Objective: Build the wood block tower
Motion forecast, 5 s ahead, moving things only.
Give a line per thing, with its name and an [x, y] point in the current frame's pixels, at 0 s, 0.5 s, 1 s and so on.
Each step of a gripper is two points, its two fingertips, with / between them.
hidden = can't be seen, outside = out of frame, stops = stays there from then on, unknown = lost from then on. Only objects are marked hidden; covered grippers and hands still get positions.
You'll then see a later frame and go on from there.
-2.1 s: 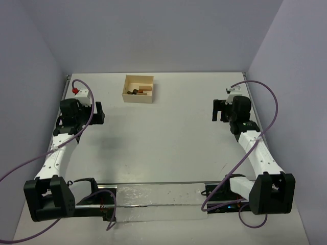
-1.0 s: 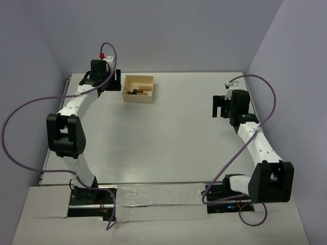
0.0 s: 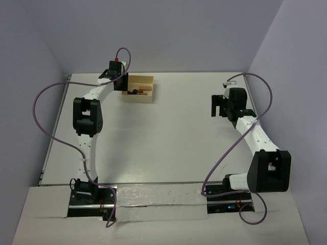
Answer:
beige open box: [138, 89] [136, 91] [135, 98] [133, 105] [138, 115] [151, 131] [149, 128] [144, 121] [150, 124] stops
long wooden block: [145, 88] [144, 88] hidden hidden hidden hidden [171, 145] stops
medium rectangular wooden block: [142, 94] [141, 93] hidden hidden hidden hidden hidden [158, 150] hidden hidden [158, 150]
dark brown cube: [130, 93] [129, 92] hidden hidden hidden hidden [164, 160] stops
dark brown cube: [135, 92] [134, 91] hidden hidden hidden hidden [206, 170] [216, 174] stops
robot's left gripper: [121, 89]/[127, 90] [124, 90]/[124, 90] [118, 84]/[118, 84] [121, 100]/[121, 100] [132, 111]/[132, 111] [151, 127]/[151, 127] [150, 124]/[150, 124] [151, 118]/[151, 118] [148, 113]/[148, 113] [153, 122]/[153, 122] [151, 119]/[151, 119]
robot's right gripper: [213, 111]/[230, 110] [213, 111]/[231, 110] [217, 106]/[235, 106] [217, 110]/[235, 109] stops

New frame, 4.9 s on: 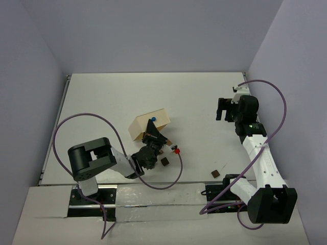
beige open box: [149, 125] [150, 125] [148, 88] [146, 119] [143, 122] [129, 88] [113, 68] [94, 79] [83, 86] [83, 88] [84, 89]
plain light wooden cube: hidden hidden hidden [138, 145] [146, 149] [148, 151] stops
robot's left gripper: [151, 119]/[151, 119] [150, 120]/[150, 120] [140, 82]/[140, 82] [133, 111]/[133, 111] [135, 114]/[135, 114] [136, 102]/[136, 102] [87, 60]/[87, 60] [71, 90]/[71, 90] [71, 88]/[71, 88] [72, 90]/[72, 90] [66, 89]/[73, 90]
robot's right gripper: [218, 111]/[236, 111] [217, 111]/[235, 111] [217, 111]/[235, 111] [216, 112]/[234, 111] [216, 112]/[233, 112] [216, 113]/[233, 112] [215, 113]/[233, 113] [214, 115]/[231, 114] [212, 117]/[229, 116] stops

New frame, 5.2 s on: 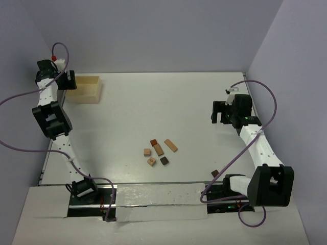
long wooden block: [171, 145] [171, 145] [171, 145] [171, 145] [171, 145] [171, 143] [166, 136] [161, 136] [160, 142] [161, 140] [162, 137]
reddish wooden cube: [154, 142] [154, 142] [154, 142] [154, 142] [154, 142] [154, 142] [154, 142] [153, 144] [151, 147] stops
robot's left gripper: [63, 87]/[76, 87] [55, 51]/[75, 55] [87, 102]/[104, 105] [87, 104]/[104, 105] [88, 105]/[105, 106] [89, 105]/[106, 106] [91, 106]/[107, 107] [91, 106]/[108, 107] [91, 106]/[108, 107] [91, 101]/[107, 103] [91, 100]/[108, 103]
robot's right gripper: [212, 117]/[228, 117] [214, 114]/[231, 111] [185, 138]/[196, 129] [172, 150]/[182, 140] [169, 148]/[176, 141] [170, 146]/[172, 143] [163, 134]/[165, 130] [162, 139]/[162, 135] [159, 146]/[159, 142] [163, 142]/[163, 137] [161, 138]/[162, 134]

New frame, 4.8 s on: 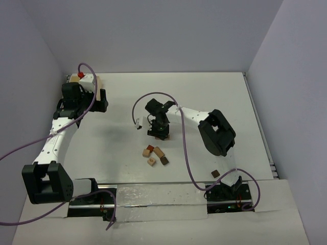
plain light wooden cube: [146, 153] [146, 153] [146, 153] [146, 153] [146, 153] [146, 153] [146, 153] [146, 153] [146, 153] hidden [149, 146]
robot's left gripper: [91, 101]/[108, 103] [91, 100]/[108, 103] [91, 101]/[108, 103] [88, 96]/[105, 98] [84, 94]/[101, 93] [87, 102]/[103, 102] [89, 103]/[105, 103] stops
robot's right gripper: [162, 139]/[162, 135] [162, 138]/[162, 134] [162, 139]/[162, 135] [156, 136]/[156, 121] [157, 119]/[166, 102] [151, 144]/[160, 131] [142, 152]/[148, 140] [143, 153]/[146, 145] [142, 157]/[146, 148] [144, 156]/[146, 150] [147, 149]/[148, 143]

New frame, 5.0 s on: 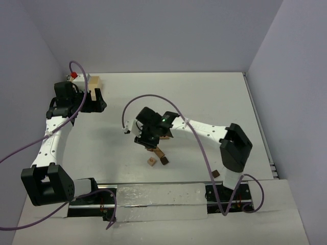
plain light wooden cube: [149, 146] [168, 132] hidden hidden hidden hidden hidden hidden hidden [164, 133] [164, 133]
robot's left gripper: [90, 104]/[106, 104] [94, 103]/[109, 105] [94, 103]/[109, 105] [95, 103]/[110, 105] [95, 103]/[110, 105] [95, 103]/[110, 105] [95, 103]/[110, 105] [95, 104]/[110, 105] [95, 104]/[110, 105] [95, 104]/[110, 105] [101, 99]/[113, 105]
robot's right gripper: [148, 147]/[149, 141] [167, 136]/[167, 130] [165, 135]/[165, 130] [164, 136]/[164, 131] [164, 136]/[164, 131] [163, 135]/[163, 130] [163, 135]/[163, 130] [164, 136]/[164, 131] [164, 136]/[164, 131] [164, 141]/[164, 127] [157, 126]/[159, 110]

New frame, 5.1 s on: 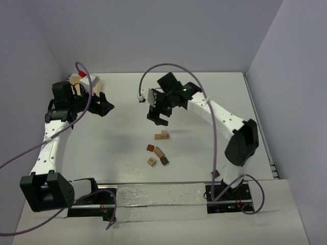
light wooden cube with letter: [152, 161] [152, 161] [152, 161] [152, 161] hidden hidden [150, 143] [150, 135] [151, 131] [155, 134] [157, 134]
robot's left gripper: [102, 99]/[114, 106] [144, 131]/[142, 146] [152, 153]/[146, 164] [153, 155]/[148, 165] [155, 157]/[150, 165] [153, 159]/[150, 164] [147, 136]/[147, 142] [150, 132]/[150, 137] [152, 128]/[152, 133] [155, 131]/[155, 135] [157, 131]/[157, 136]
robot's right gripper: [157, 124]/[159, 107] [184, 116]/[194, 105] [192, 117]/[203, 109] [191, 117]/[202, 109] stops

